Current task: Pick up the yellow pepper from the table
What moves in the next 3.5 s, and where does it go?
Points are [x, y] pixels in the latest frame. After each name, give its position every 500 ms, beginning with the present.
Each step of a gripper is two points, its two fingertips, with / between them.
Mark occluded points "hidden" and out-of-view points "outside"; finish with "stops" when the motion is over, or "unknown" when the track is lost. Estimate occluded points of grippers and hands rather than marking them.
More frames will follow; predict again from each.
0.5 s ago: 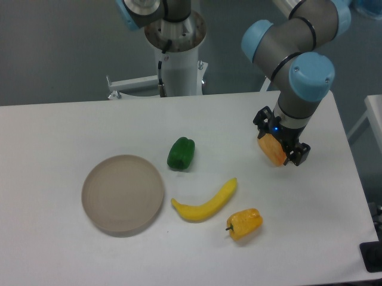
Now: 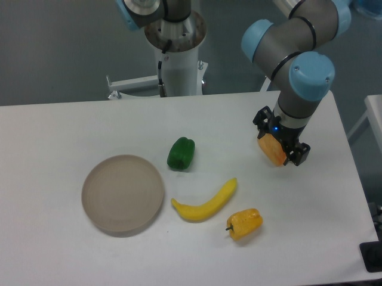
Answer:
yellow bell pepper: [245, 223] [245, 223] [245, 223] [245, 223] [245, 224] [245, 222] [251, 210] [263, 182]
gripper: [287, 162]/[263, 138] [283, 166]/[258, 142] [264, 203]/[236, 183] [252, 231]/[226, 209] [254, 232]/[230, 209] [250, 235]/[232, 217] [250, 224]/[240, 214] [266, 186]/[256, 176]

